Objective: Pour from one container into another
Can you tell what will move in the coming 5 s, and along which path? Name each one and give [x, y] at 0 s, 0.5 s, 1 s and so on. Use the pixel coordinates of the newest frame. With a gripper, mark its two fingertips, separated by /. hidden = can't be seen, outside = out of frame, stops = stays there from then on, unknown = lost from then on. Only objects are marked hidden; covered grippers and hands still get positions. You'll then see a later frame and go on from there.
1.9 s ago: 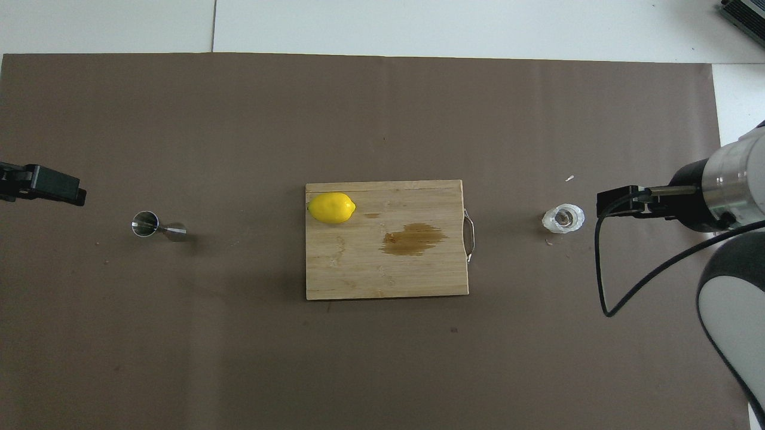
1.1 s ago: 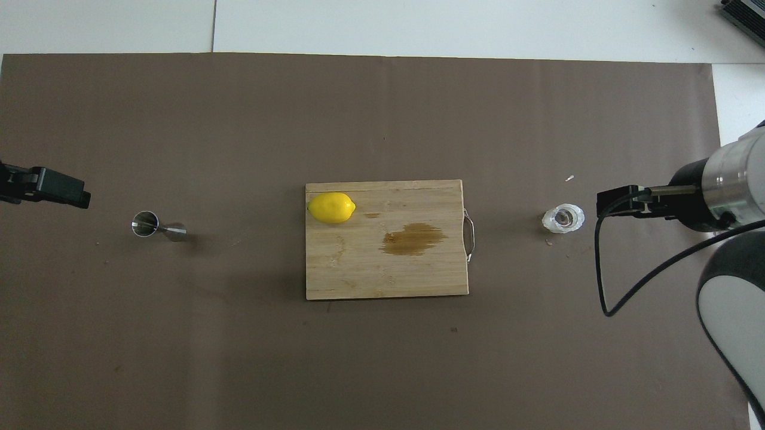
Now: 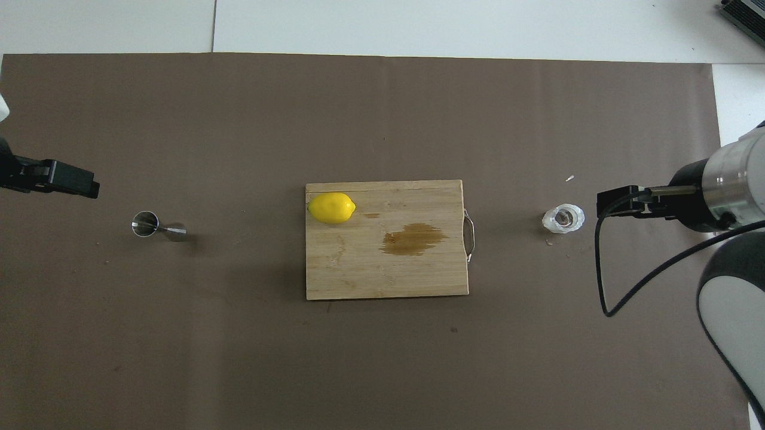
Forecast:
robot's left gripper: [91, 190]/[27, 185] [92, 199]/[43, 207] [123, 210]/[87, 232] [135, 208]/[115, 251] [139, 204]/[125, 251] [140, 194]/[131, 241] [140, 194]/[132, 240] [148, 195]/[139, 240] [154, 201]/[145, 246] stops

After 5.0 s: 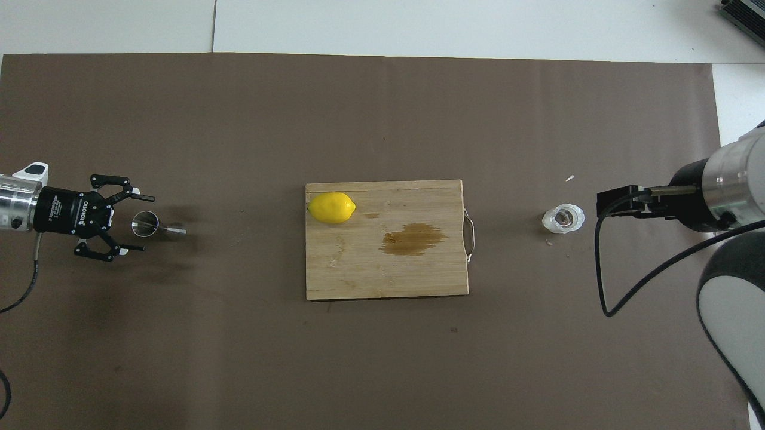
steel jigger: [158, 227] [158, 227] [158, 227] [159, 226] [161, 221] [192, 208] [253, 203] [321, 202] [389, 201] [400, 215] [400, 216]
robot's left gripper: [151, 201]/[142, 246] [152, 200]/[144, 244] [153, 202]/[146, 243] [156, 210]/[152, 234] [157, 207]/[153, 232] [189, 191]/[185, 217] [262, 167]/[258, 194] [341, 158]/[344, 183] [394, 183]/[403, 206] [399, 200]/[409, 222] [398, 201]/[408, 223]
robot's right gripper: [666, 211]/[602, 209] [666, 211]/[602, 209] [666, 211]/[602, 209] [666, 211]/[602, 209] [666, 211]/[602, 209] [666, 211]/[602, 209] [666, 211]/[602, 209] [666, 211]/[602, 209] [666, 211]/[602, 209] [666, 211]/[602, 209] [688, 205]/[625, 211]

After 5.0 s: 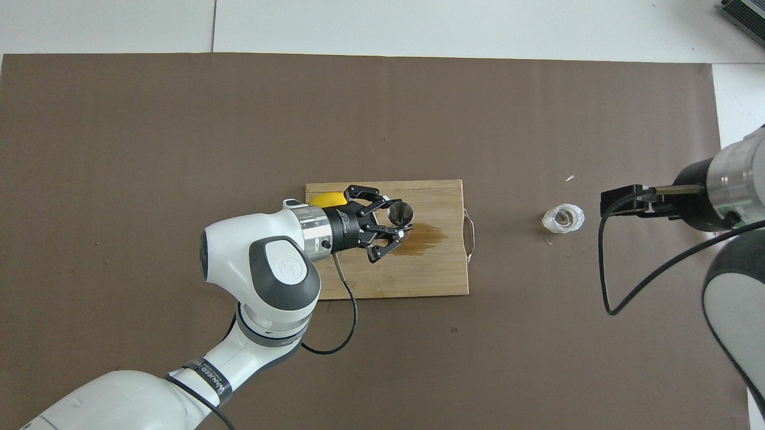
clear shot glass: [563, 219] [563, 219] [563, 219] [563, 219] [563, 219] [563, 219] [563, 219] [563, 219] [563, 220] [554, 216] [528, 208]
robot's left gripper: [398, 201]/[408, 223] [399, 201]/[408, 223] [391, 193]/[407, 234] [411, 195]/[423, 242] [389, 188]/[390, 241] [358, 199]/[336, 244] [324, 190]/[285, 219] [246, 159]/[198, 167] [188, 159]/[134, 167] [132, 181]/[71, 192] [100, 194]/[32, 205]
robot's right gripper: [689, 205]/[627, 212] [677, 186]/[631, 223] [656, 177]/[635, 231] [615, 178]/[614, 230] [594, 180]/[602, 227] [584, 184]/[595, 228] [573, 198]/[584, 239] [563, 201]/[573, 241] [558, 206]/[565, 238] [556, 206]/[559, 228] [522, 195]/[525, 218]

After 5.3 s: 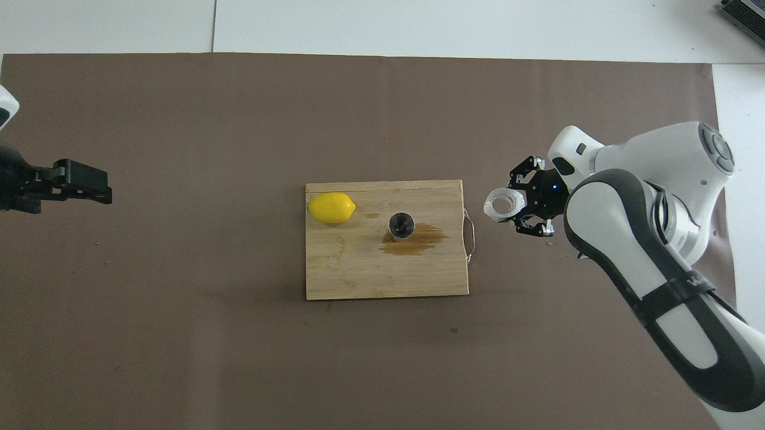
clear shot glass: [503, 204] [467, 206] [435, 213] hidden hidden hidden hidden hidden [424, 213] [445, 205] [486, 205]
robot's right gripper: [500, 194]/[503, 217] [467, 195]/[469, 220] [443, 199]/[445, 225] [426, 202]/[429, 228] [428, 204]/[434, 229] [425, 206]/[432, 231] [426, 205]/[433, 229] [421, 203]/[426, 228] [432, 199]/[434, 224] [453, 193]/[456, 217] [494, 195]/[499, 219]

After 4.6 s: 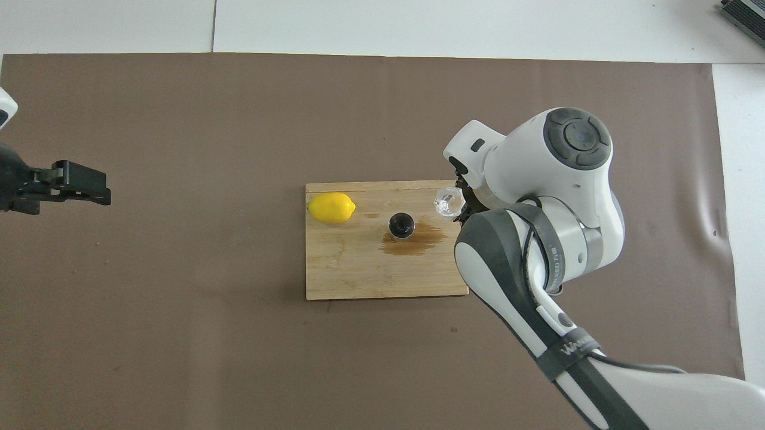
clear shot glass: [451, 203] [493, 205] [508, 208] [562, 228] stops
robot's right gripper: [459, 191]/[461, 216] [503, 197]/[507, 220] [546, 209]/[550, 231] [556, 215]/[561, 239] [560, 196]/[567, 239] [590, 152]/[585, 203] [613, 125]/[591, 176] [641, 123]/[594, 158] [681, 148]/[612, 156] [693, 186]/[621, 181] [690, 190]/[621, 185]

